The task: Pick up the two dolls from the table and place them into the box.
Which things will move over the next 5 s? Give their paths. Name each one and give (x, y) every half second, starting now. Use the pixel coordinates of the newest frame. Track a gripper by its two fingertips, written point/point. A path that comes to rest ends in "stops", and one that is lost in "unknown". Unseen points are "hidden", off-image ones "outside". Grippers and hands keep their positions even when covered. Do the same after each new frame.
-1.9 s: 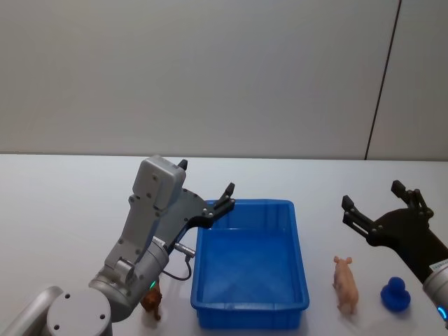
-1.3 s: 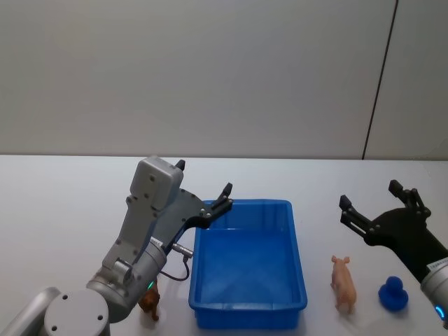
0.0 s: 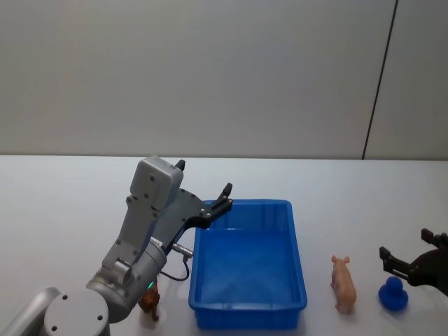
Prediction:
blue rubber duck: (394, 295) (394, 295) (394, 294) (393, 291) (391, 280) (372, 254) (324, 234) (293, 228) (274, 230) (255, 233) (247, 234)
robot's right gripper: (383, 253)/(422, 235) (378, 271)/(414, 253) (375, 290)/(409, 273) (378, 294)/(401, 282) (376, 283)/(391, 275) (364, 249)/(376, 242) (320, 221)/(329, 215) (271, 240)/(280, 231) (255, 250)/(278, 228) (282, 241)/(315, 216) (316, 251)/(350, 229)

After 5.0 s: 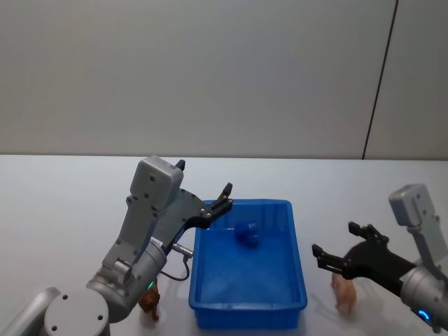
pink toy pig: (344, 285) (344, 285) (344, 285) (343, 281) (343, 270) (344, 244) (314, 222) (278, 232) (239, 264) (215, 283) (215, 283)
robot's right gripper: (316, 251)/(350, 229) (325, 274)/(359, 253) (322, 294)/(355, 274) (325, 296)/(349, 283) (336, 285)/(350, 278) (338, 255)/(352, 248) (310, 227)/(324, 219) (280, 232)/(293, 223) (269, 239)/(296, 221) (290, 232)/(323, 210) (308, 237)/(341, 213)

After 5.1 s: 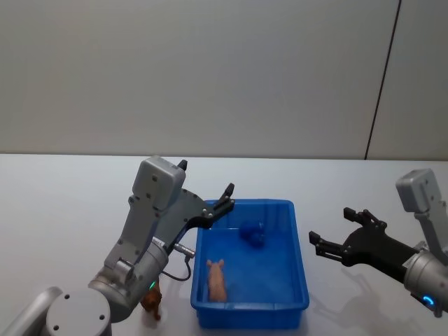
brown toy lion: (150, 293) (150, 293) (150, 293) (150, 293) (150, 293) (150, 293) (154, 290) (156, 276) (160, 229) (202, 199) (229, 204)
robot's left gripper: (186, 175)/(228, 198) (165, 194)/(208, 215) (137, 233)/(181, 252) (124, 262)/(167, 281) (127, 277)/(167, 296) (135, 290)/(173, 308) (146, 302)/(166, 312) (148, 289)/(165, 298) (151, 241)/(168, 251) (192, 212)/(208, 222) (220, 206)/(238, 218)

